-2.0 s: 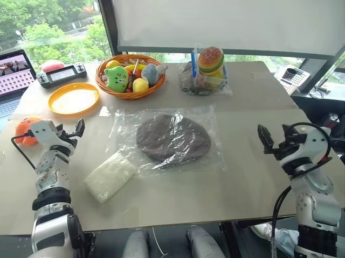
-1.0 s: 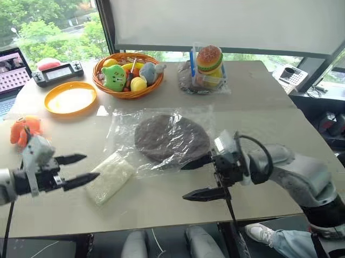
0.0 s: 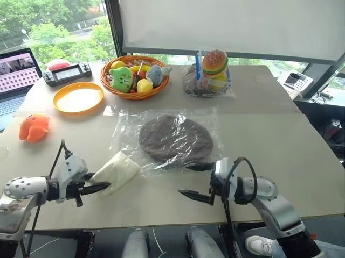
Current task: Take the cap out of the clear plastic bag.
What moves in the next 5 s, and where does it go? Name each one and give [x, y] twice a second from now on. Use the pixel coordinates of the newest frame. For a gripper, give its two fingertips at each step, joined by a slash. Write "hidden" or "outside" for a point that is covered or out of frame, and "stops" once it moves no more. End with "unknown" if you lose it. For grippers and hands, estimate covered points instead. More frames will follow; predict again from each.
brown cap: [176, 140] [178, 141] [184, 139] [184, 139] [176, 139] [177, 141] [174, 140] [174, 140] [177, 139] [177, 141] [181, 145]
clear plastic bag: [166, 141] [168, 141] [173, 138] [173, 138] [165, 139] [165, 140] [162, 140] [163, 140] [168, 140] [169, 143] [174, 152]
small white packet: [114, 174] [81, 95] [86, 87] [94, 95] [86, 99] stops
left gripper: [99, 174]/[111, 184] [79, 105]/[82, 105] [92, 88]/[98, 98] [89, 73]/[101, 80] [114, 126]/[124, 145] [100, 157]/[114, 176] [83, 169]/[100, 187] [85, 170]/[102, 187] [85, 166]/[102, 184] [93, 165]/[110, 183] [109, 160]/[123, 178]
right gripper: [185, 167]/[178, 190] [187, 166]/[180, 189] [192, 162]/[182, 183] [195, 160]/[184, 179] [192, 155]/[183, 180] [170, 147]/[161, 173] [125, 152]/[116, 175] [124, 156]/[118, 173] [128, 158]/[130, 166] [142, 168]/[145, 171] [181, 188]/[181, 191]

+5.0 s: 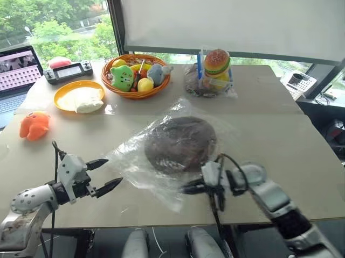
brown cap: [181, 145] [192, 142] [190, 131] [193, 131] [196, 130] [201, 130] [206, 129] [210, 128] [210, 127] [210, 127] [200, 128]
clear plastic bag: [174, 152] [188, 146] [187, 136] [188, 134] [196, 133] [202, 132] [207, 131] [210, 131] [209, 132] [209, 133] [199, 135]
small white packet: [87, 101] [86, 101] [88, 100] [93, 98] [95, 97] [96, 97] [96, 96] [97, 96] [98, 97] [98, 98] [94, 99]
left gripper: [109, 160]/[123, 178] [115, 161]/[128, 179] [123, 155]/[135, 174] [134, 127]/[144, 150] [154, 127]/[156, 140] [167, 130]/[163, 138] [176, 132]/[176, 138] [183, 133]/[185, 137] [185, 132]/[186, 136] [187, 132]/[187, 134] [184, 136]/[184, 140]
right gripper: [181, 188]/[181, 191] [211, 182]/[215, 184] [210, 147]/[209, 170] [229, 147]/[221, 170] [190, 145]/[181, 171] [193, 143]/[182, 165] [201, 139]/[187, 158] [205, 139]/[191, 155] [207, 140]/[194, 156] [208, 141]/[197, 156] [205, 141]/[193, 156]

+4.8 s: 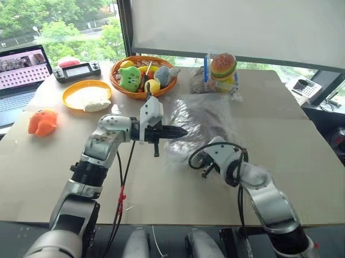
brown cap: [202, 128] [198, 128] [195, 128] [192, 127] [191, 126] [193, 125] [194, 125] [196, 126] [197, 129] [196, 140] [192, 157]
clear plastic bag: [201, 135] [197, 136] [193, 137] [190, 137] [190, 135] [191, 134] [193, 132] [194, 131] [194, 132] [194, 137] [193, 144]
left gripper: [188, 131]/[188, 133] [178, 142]/[179, 149] [168, 154]/[171, 166] [172, 152]/[179, 173] [178, 147]/[186, 169] [175, 143]/[179, 161] [171, 138]/[172, 152] [175, 135]/[174, 144] [177, 136]/[176, 142] [176, 138]/[175, 143] [174, 139]/[173, 144]
right gripper: [208, 144]/[195, 159] [201, 137]/[190, 152] [195, 131]/[184, 145] [189, 125]/[179, 140] [189, 125]/[179, 140] [194, 131]/[185, 146] [200, 136]/[190, 152] [204, 142]/[197, 151] [206, 149]/[203, 154] [200, 157]/[199, 163] [189, 166]/[189, 175]

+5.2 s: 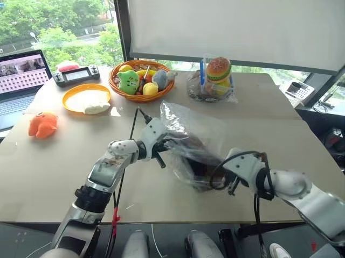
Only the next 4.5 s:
brown cap: [196, 159] [197, 144] [197, 133] [202, 142] [205, 152] [233, 108] [260, 63] [259, 78] [241, 118] [231, 142]
clear plastic bag: [195, 145] [195, 133] [197, 124] [201, 128] [204, 136] [206, 142] [209, 148] [202, 150] [199, 150] [195, 150]
small white packet: [94, 102] [96, 100] [98, 98] [100, 99] stops
left gripper: [174, 140]/[174, 144] [176, 141]/[175, 147] [178, 142]/[177, 150] [175, 143]/[176, 150] [173, 145]/[174, 150] [173, 143]/[173, 150] [173, 142]/[173, 149] [169, 142]/[170, 151] [162, 146]/[170, 164] [155, 146]/[167, 169]
right gripper: [189, 160]/[190, 168] [204, 154]/[204, 161] [217, 150]/[216, 156] [215, 160]/[214, 166] [212, 173]/[210, 178] [254, 124]/[251, 130] [296, 76]/[293, 81] [288, 88]/[283, 96] [256, 135]/[250, 152] [241, 164]/[230, 182]

